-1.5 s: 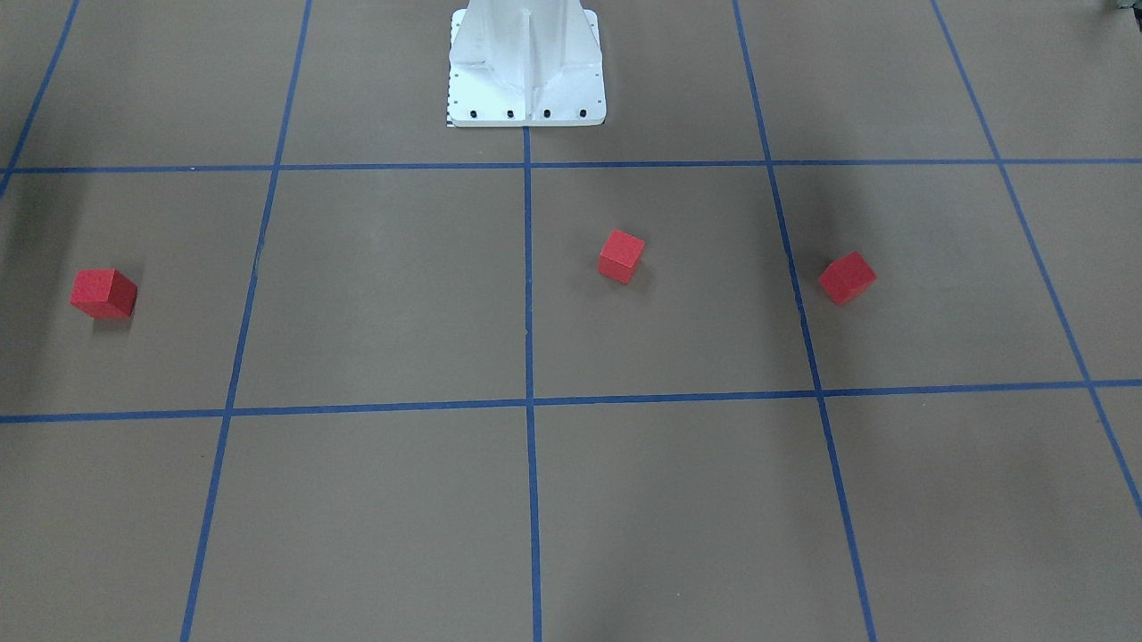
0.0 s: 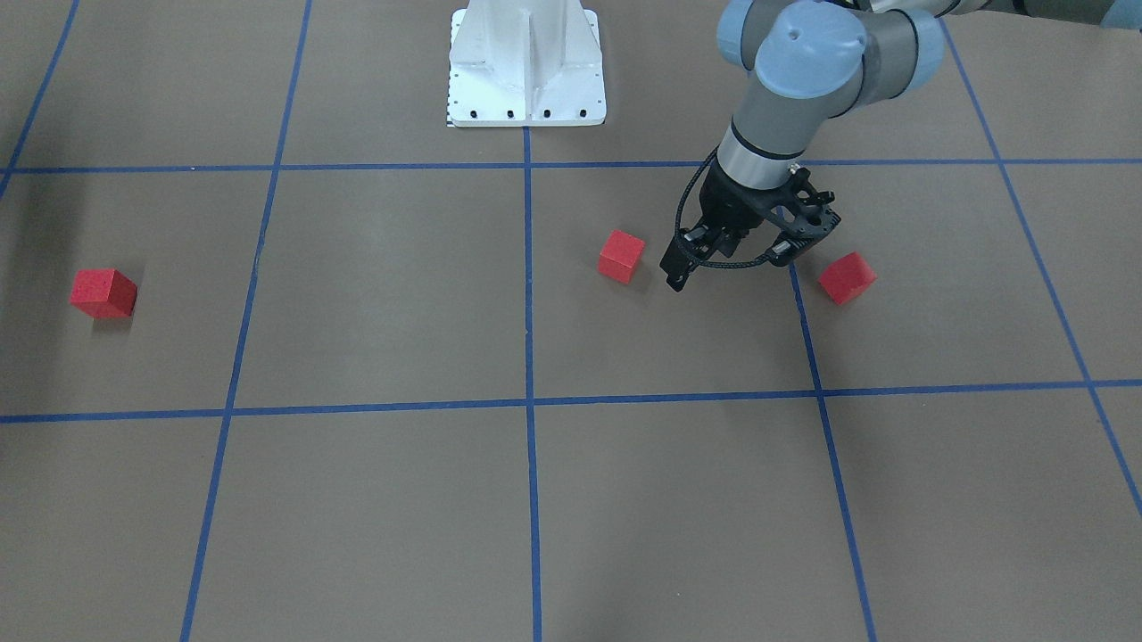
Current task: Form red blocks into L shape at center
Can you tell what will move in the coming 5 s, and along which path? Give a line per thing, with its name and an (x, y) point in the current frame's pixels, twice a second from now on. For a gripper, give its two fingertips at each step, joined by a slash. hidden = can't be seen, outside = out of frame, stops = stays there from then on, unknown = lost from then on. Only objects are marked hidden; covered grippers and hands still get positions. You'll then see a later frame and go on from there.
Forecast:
red block: (621, 257) (621, 257) (621, 257) (621, 257) (621, 257) (621, 257) (621, 258) (622, 261) (596, 280) (562, 312) (544, 348)
robot's left gripper: (702, 245)/(659, 280) (655, 218)/(614, 253) (650, 217)/(610, 252) (648, 223)/(608, 260) (639, 235)/(600, 272) (637, 232)/(600, 270) (630, 234)/(599, 265) (626, 239)/(602, 260) (625, 263)/(592, 274) (565, 308)/(528, 313) (564, 341)/(527, 341)

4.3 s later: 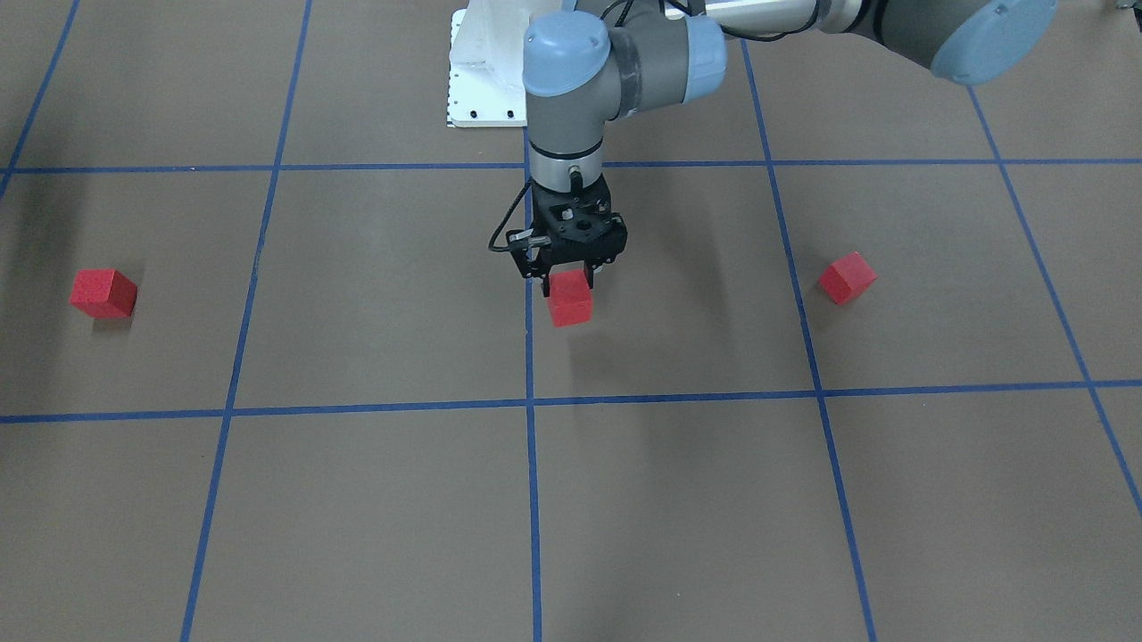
red block: (569, 298) (546, 342) (542, 352) (539, 355) (536, 355) stops
robot's left gripper: (583, 289)/(546, 295) (561, 335)/(524, 336) (565, 346)/(527, 344) (555, 349)/(518, 348) (554, 350)/(516, 350) (551, 347)/(514, 347) (549, 345)/(512, 345) (543, 343)/(506, 343) (545, 344)/(508, 344) (547, 342)/(508, 342) (552, 335)/(489, 334)

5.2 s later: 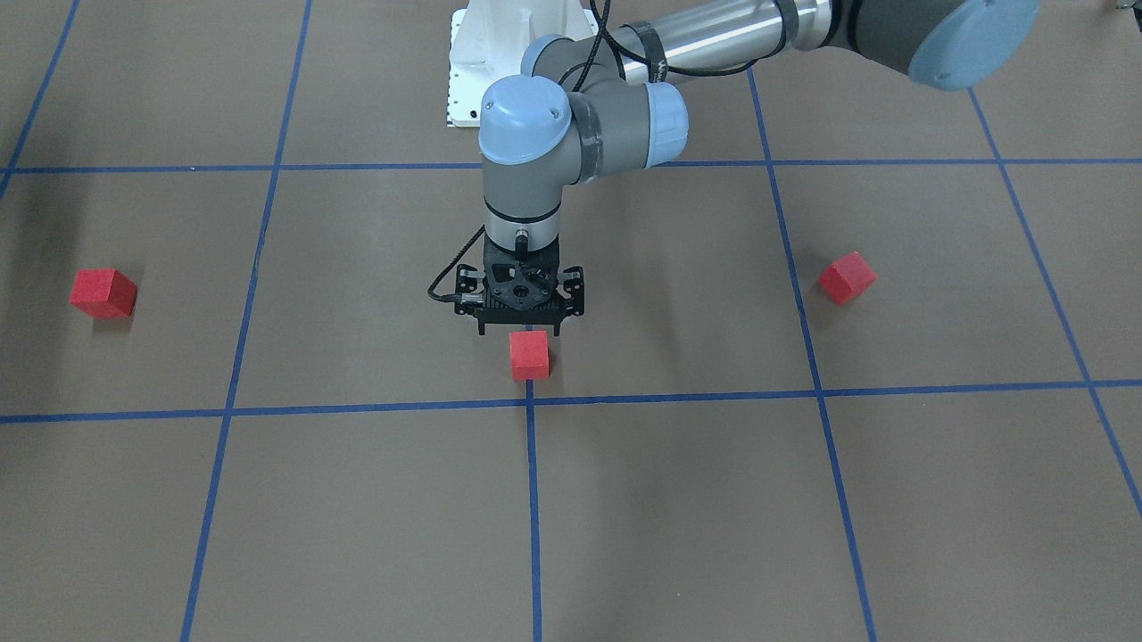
red block: (103, 294) (103, 294) (103, 294) (103, 294) (103, 294) (103, 294) (103, 294) (102, 294) (108, 296) (168, 305) (241, 305)
robot's left gripper: (553, 333)/(485, 332) (574, 336)/(501, 335) (640, 360)/(564, 364) (718, 377)/(643, 384) (785, 379)/(712, 383) (809, 387)/(736, 393) (818, 390)/(745, 397) (819, 390)/(747, 398) (827, 392)/(754, 401) (849, 395)/(775, 403) (936, 407)/(858, 412)
robot's right gripper: outside outside outside (20, 251)/outside (84, 255)/(18, 259) (117, 275)/(52, 281) (132, 288)/(68, 294) (133, 294)/(72, 300) (116, 301)/(78, 305) (142, 319)/(104, 324) (285, 300)/(242, 307)

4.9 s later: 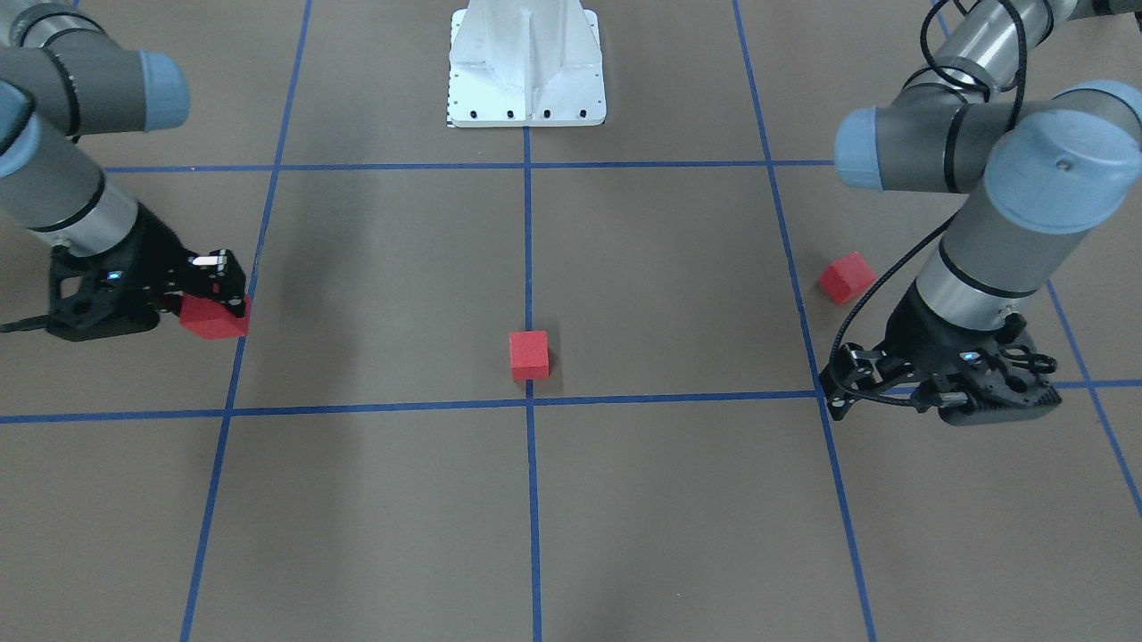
red block: (214, 312) (325, 283) (437, 254) (518, 240) (524, 263) (530, 284) (529, 290) (528, 296) (525, 302) (524, 308) (526, 312)
robot's left gripper: (912, 406)/(835, 412) (1011, 397)/(933, 397) (1044, 390)/(967, 389) stops
robot's right gripper: (243, 312)/(201, 318) (400, 259)/(358, 270) (516, 232)/(478, 240) (567, 261)/(530, 265) (561, 281)/(524, 284) (549, 290)/(512, 291) (546, 298)/(510, 299) (545, 302)/(508, 303) (542, 307)/(505, 309) stops

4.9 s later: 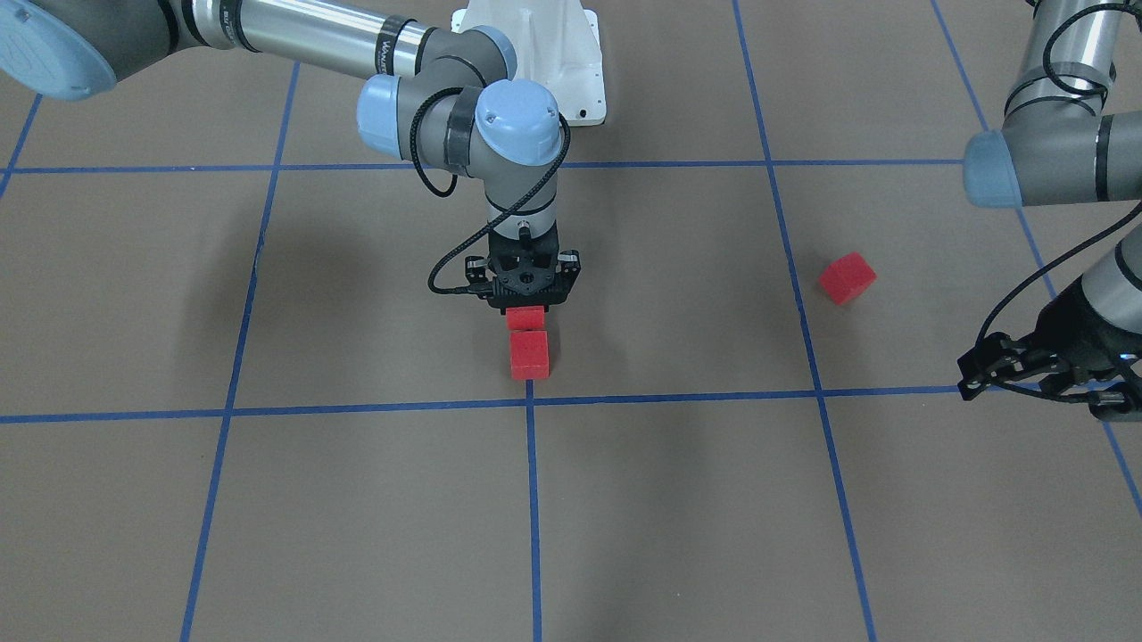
red block: (526, 310) (526, 316) (525, 321) (525, 325) stops
robot's right gripper: (542, 311)/(506, 314) (544, 317)/(508, 320) (543, 322)/(506, 326) (541, 324)/(505, 328) (541, 325)/(504, 328) (545, 331)/(509, 336) (546, 332)/(510, 337) (544, 334)/(508, 338) (545, 334)/(508, 339) (556, 331)/(495, 338) (567, 326)/(501, 334)

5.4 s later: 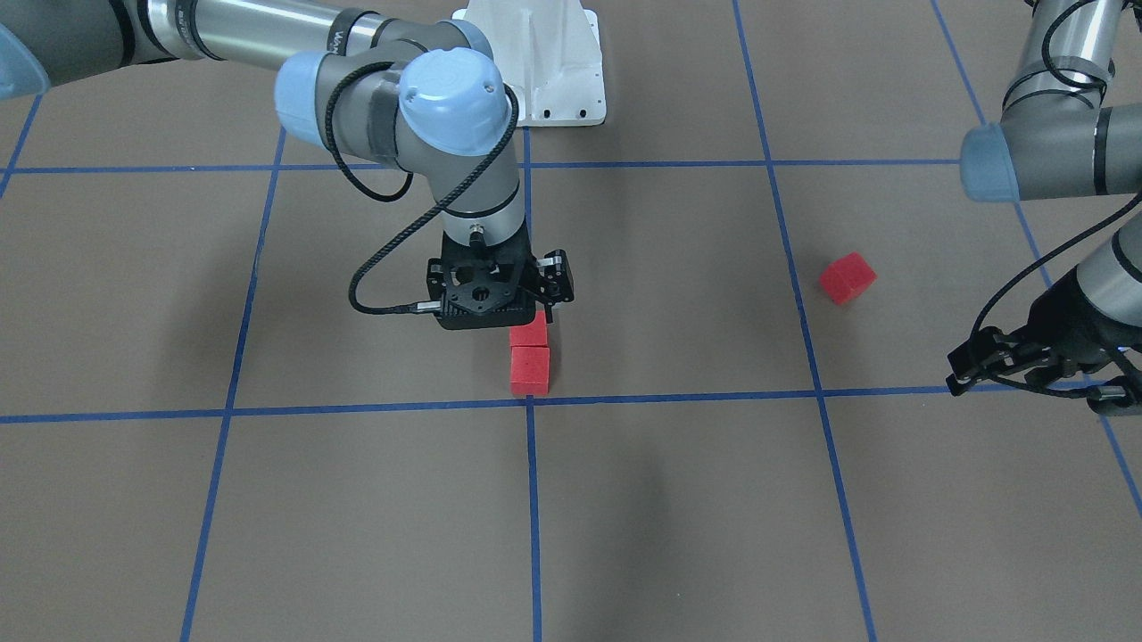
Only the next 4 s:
robot's left gripper: (1026, 385)/(952, 387) (977, 329)/(910, 333) (890, 279)/(834, 296) (894, 268)/(840, 288) (887, 265)/(834, 284) (875, 262)/(823, 281) (876, 266)/(824, 286) (874, 273)/(825, 290) (860, 277)/(830, 288)
robot's right gripper: (545, 320)/(471, 325) (455, 350)/(375, 353) (361, 368)/(279, 374) (353, 369)/(271, 376) (353, 369)/(271, 376) (352, 369)/(271, 375) (351, 369)/(270, 375) (351, 369)/(270, 375) (360, 365)/(279, 371)

